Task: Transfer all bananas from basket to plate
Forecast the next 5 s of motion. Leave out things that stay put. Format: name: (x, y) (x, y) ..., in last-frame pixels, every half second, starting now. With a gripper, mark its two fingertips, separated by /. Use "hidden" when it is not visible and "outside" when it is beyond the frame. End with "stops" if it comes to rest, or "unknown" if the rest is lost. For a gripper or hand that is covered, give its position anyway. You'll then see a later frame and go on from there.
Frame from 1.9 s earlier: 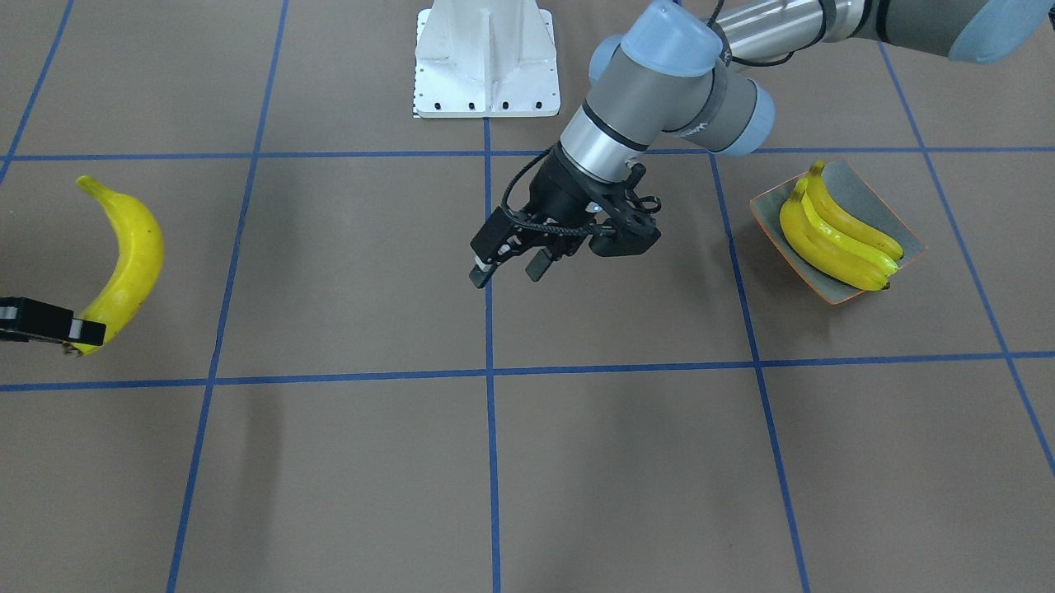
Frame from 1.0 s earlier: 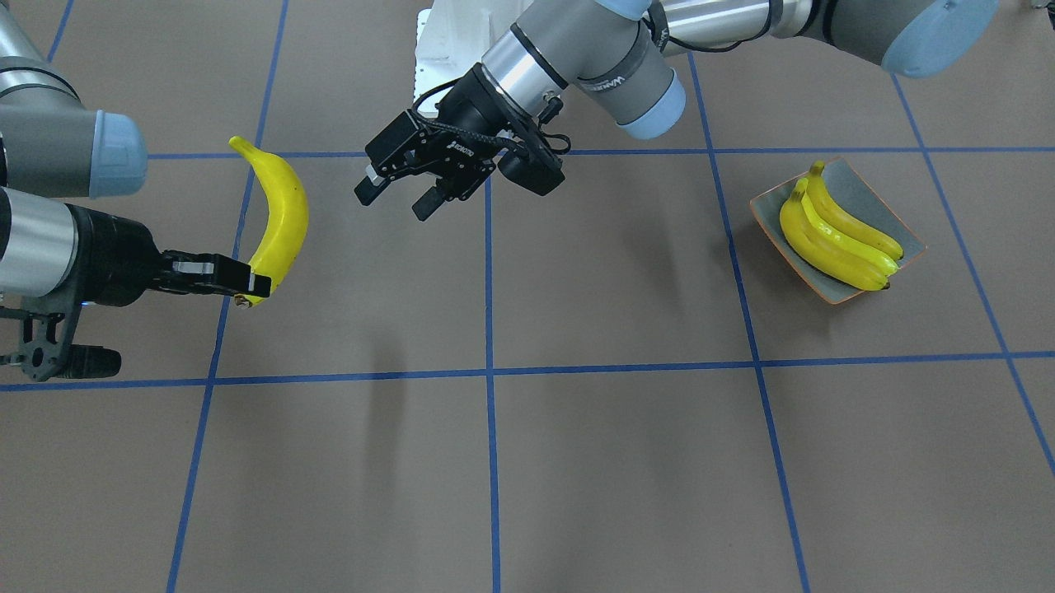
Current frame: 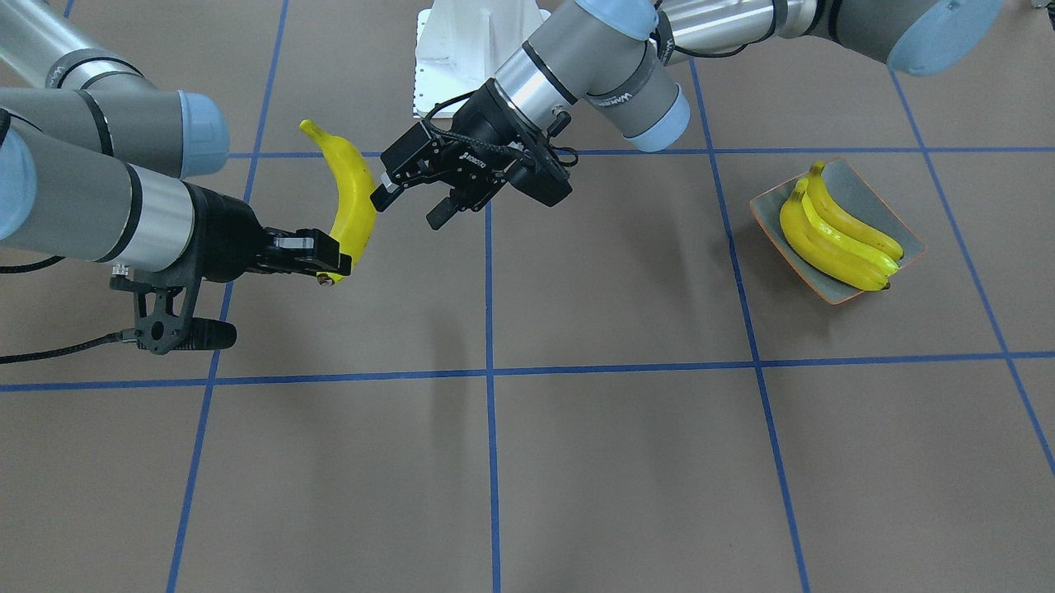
yellow banana: (353, 198) (367, 196) (382, 194) (392, 193) (392, 193) (392, 193) (392, 192) (391, 192) (394, 200) (396, 207) (488, 237)
robot's left gripper: (428, 224)/(377, 206) (445, 221)/(397, 200) (448, 221)/(402, 202) (435, 211)/(389, 193) (421, 212)/(374, 195) (414, 215)/(368, 200) (409, 217)/(368, 204) (397, 217)/(373, 210) (397, 217)/(377, 212) (400, 219)/(381, 214) (461, 252)/(443, 249)
robot's right gripper: (339, 266)/(316, 268) (369, 263)/(345, 265) (388, 260)/(363, 262) (389, 260)/(365, 262) (390, 259)/(365, 262) (390, 259)/(365, 262) (390, 259)/(365, 261) (390, 259)/(365, 261) (399, 257)/(350, 261) (403, 255)/(339, 260) (386, 264)/(321, 268)

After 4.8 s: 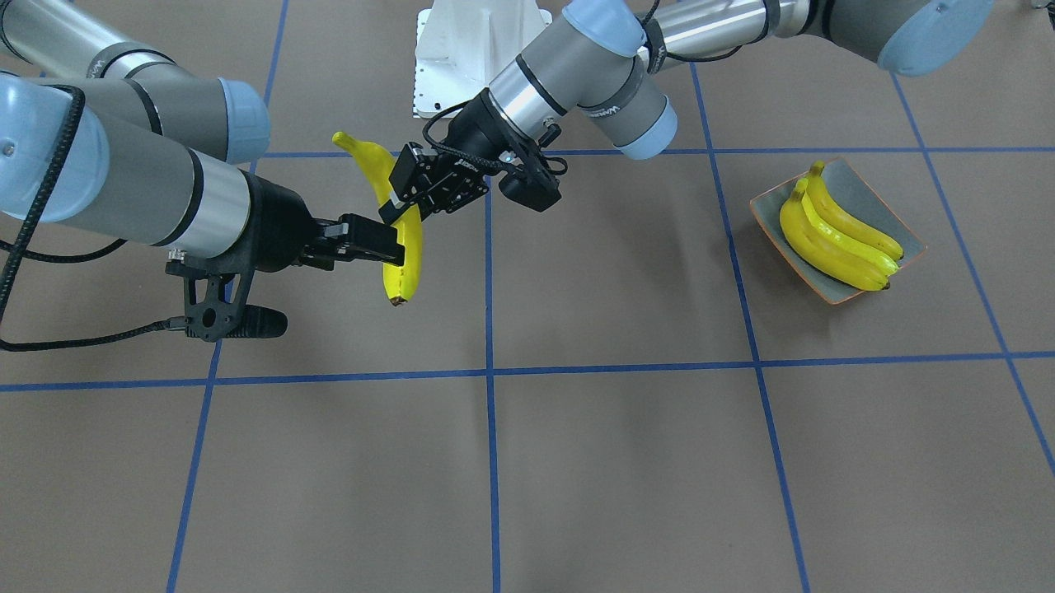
yellow banana: (397, 211) (602, 269) (784, 297) (929, 270) (918, 248) (907, 226) (895, 204) (890, 203) (886, 202) (879, 206) (872, 217)
robot's left gripper: (414, 231)/(395, 226) (566, 281)/(552, 282) (798, 290)/(792, 297) (928, 251)/(929, 261) (928, 225)/(928, 235) (900, 207)/(897, 217) (883, 198)/(880, 208) (874, 195)/(871, 205) stops
robot's right gripper: (397, 258)/(333, 263) (363, 278)/(299, 280) (334, 302)/(270, 300) (328, 312)/(263, 309) stops

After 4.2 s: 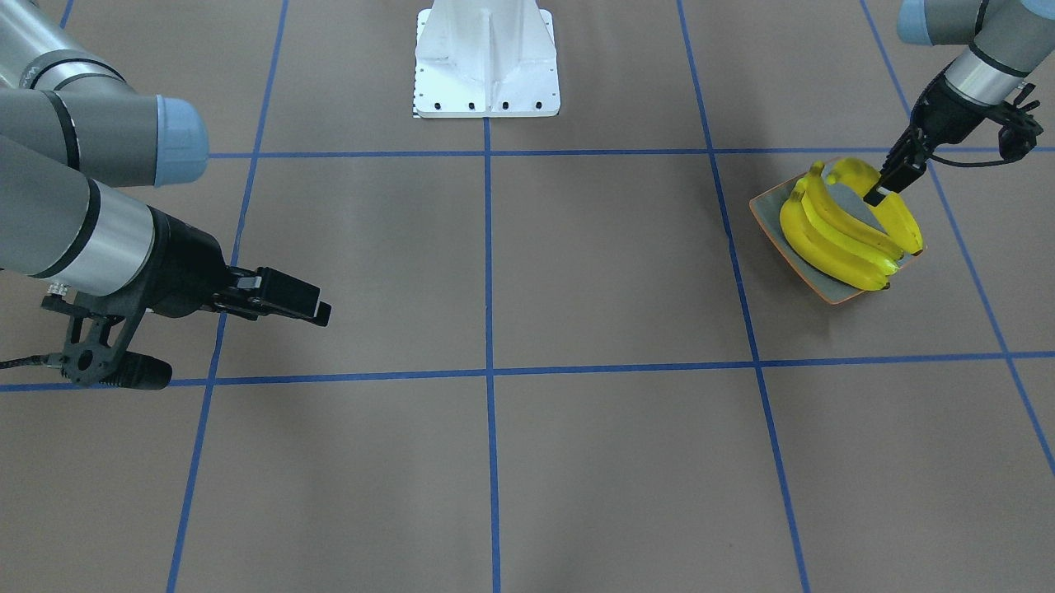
yellow banana: (884, 201) (876, 211) (868, 221) (862, 229) (860, 229) (860, 226) (862, 216) stops
robot's left gripper: (870, 193)/(867, 204) (871, 193)/(867, 204) (872, 191)/(868, 206) (867, 192)/(862, 208) (845, 185)/(836, 213) (857, 226)/(837, 259) (960, 294)/(911, 321) outside/(1006, 334) outside outside outside
robot's right gripper: (325, 316)/(261, 312) (325, 316)/(261, 312) (325, 316)/(261, 312) (325, 316)/(260, 312) (319, 318)/(255, 314) (259, 350)/(193, 347) (89, 404)/(16, 407) outside outside outside outside

